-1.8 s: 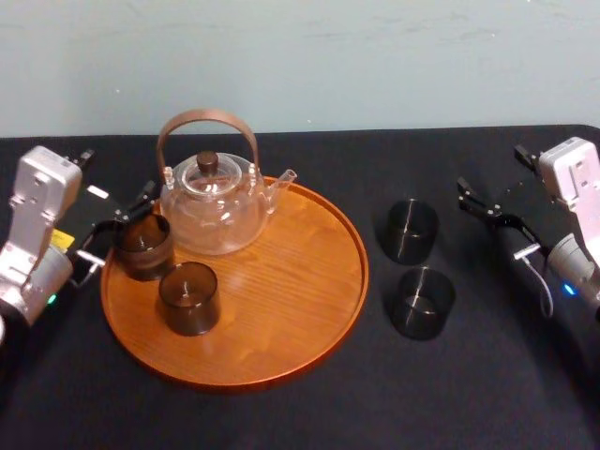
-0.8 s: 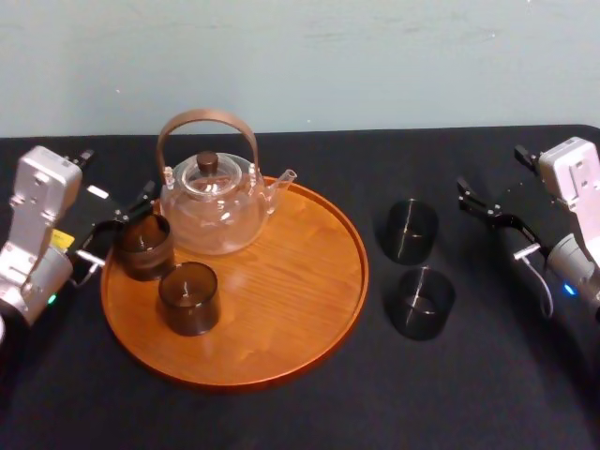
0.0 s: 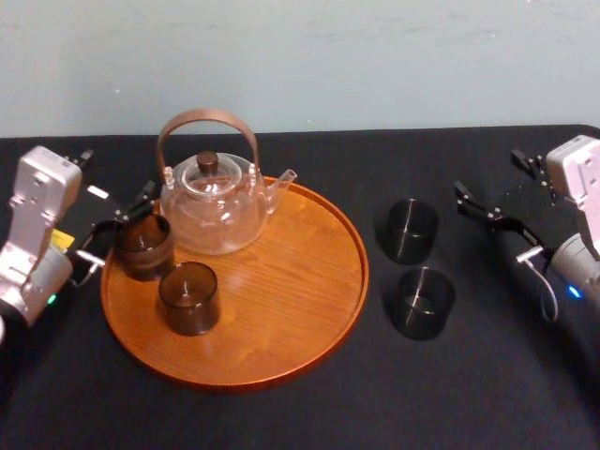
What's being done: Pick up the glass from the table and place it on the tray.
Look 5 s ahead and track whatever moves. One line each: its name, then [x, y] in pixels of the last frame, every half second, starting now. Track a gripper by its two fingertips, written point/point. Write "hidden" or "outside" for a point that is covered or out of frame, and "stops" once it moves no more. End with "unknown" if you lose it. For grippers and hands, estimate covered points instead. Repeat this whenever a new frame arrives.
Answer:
smoky brown glass cup: [423, 303] [423, 303] [423, 303] [423, 303] [423, 303] [423, 303] [423, 303] [423, 303] [423, 303] [423, 301] [418, 283]
robot's right gripper: [461, 183]/[513, 155] [462, 217]/[509, 185] [466, 275]/[504, 233] [463, 318]/[493, 269] [450, 325]/[479, 277] [435, 325]/[463, 282] [420, 319]/[447, 277] [404, 314]/[430, 272] [405, 311]/[430, 273] [406, 310]/[430, 273] [405, 295]/[429, 256]

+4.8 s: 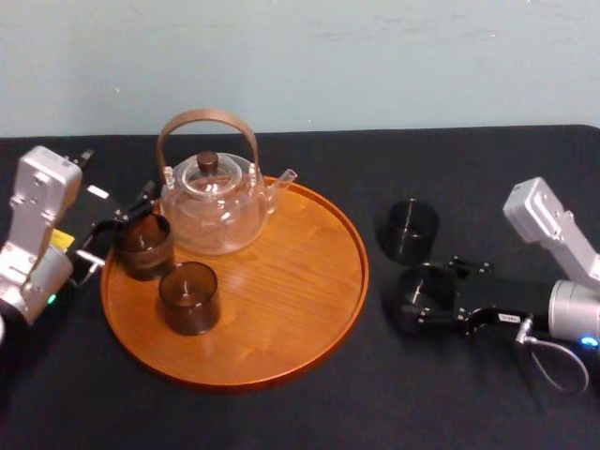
smoky brown glass cup: [424, 299] [411, 264] [353, 248] [310, 258] [293, 278] [290, 293] [288, 304] stops
robot's right gripper: [406, 307]/[430, 269] [393, 275]/[416, 235] [335, 258]/[357, 215] [287, 268]/[309, 224] [275, 288]/[297, 246] [272, 310]/[294, 267] [270, 314]/[292, 271] [270, 317]/[294, 270] [270, 316]/[294, 270] [289, 320]/[313, 273] [344, 321]/[368, 273]

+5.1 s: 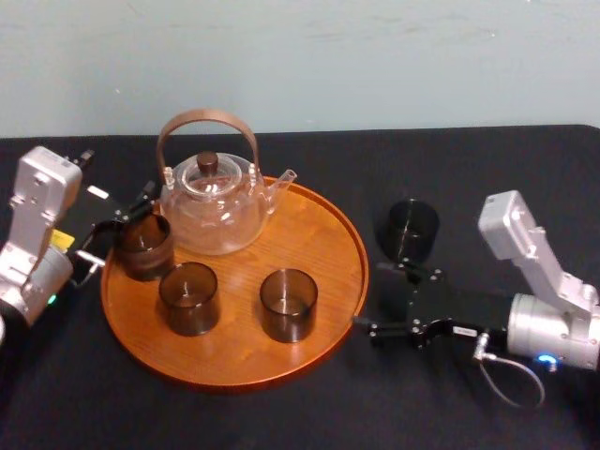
smoky brown glass cup: [411, 232] [411, 232] [411, 232] [411, 232] [411, 232] [411, 231] [411, 231] [411, 230] [412, 230] [412, 212] [388, 191]
robot's right gripper: [356, 316]/[381, 269] [413, 274]/[447, 239] [438, 251]/[477, 225] [425, 251]/[463, 226] [407, 248]/[444, 222] [394, 240]/[431, 214] [390, 234]/[427, 209] [392, 233]/[426, 211] [392, 233]/[426, 211] [393, 220]/[426, 195] [372, 193]/[403, 164]

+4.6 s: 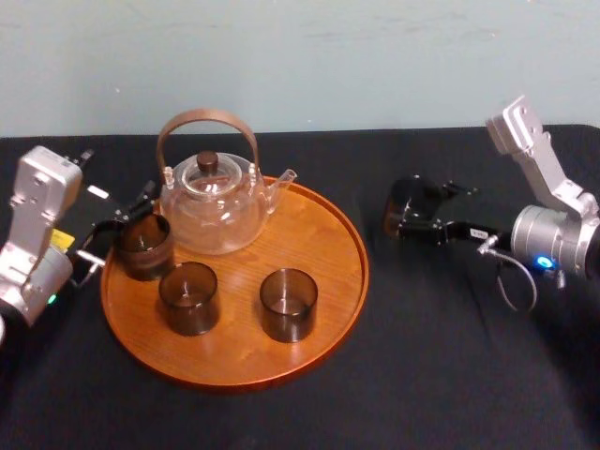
smoky brown glass cup: [412, 208] [382, 186] [353, 192] [323, 205] [315, 220] [315, 233] [313, 238] stops
robot's right gripper: [393, 214]/[426, 188] [363, 190]/[394, 161] [320, 198]/[350, 167] [303, 215]/[333, 184] [296, 229]/[325, 199] [296, 241]/[324, 211] [295, 247]/[324, 217] [295, 250]/[326, 216] [295, 249]/[326, 216] [312, 251]/[343, 217] [351, 265]/[380, 226]

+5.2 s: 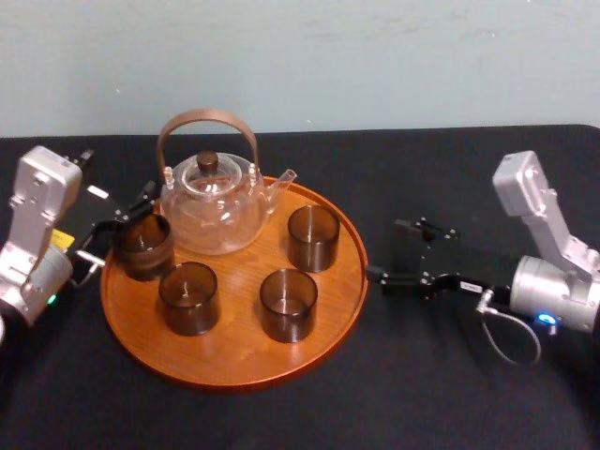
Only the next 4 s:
robot's right gripper: [368, 266]/[397, 227] [411, 225]/[450, 192] [440, 198]/[488, 175] [447, 198]/[495, 179] stops

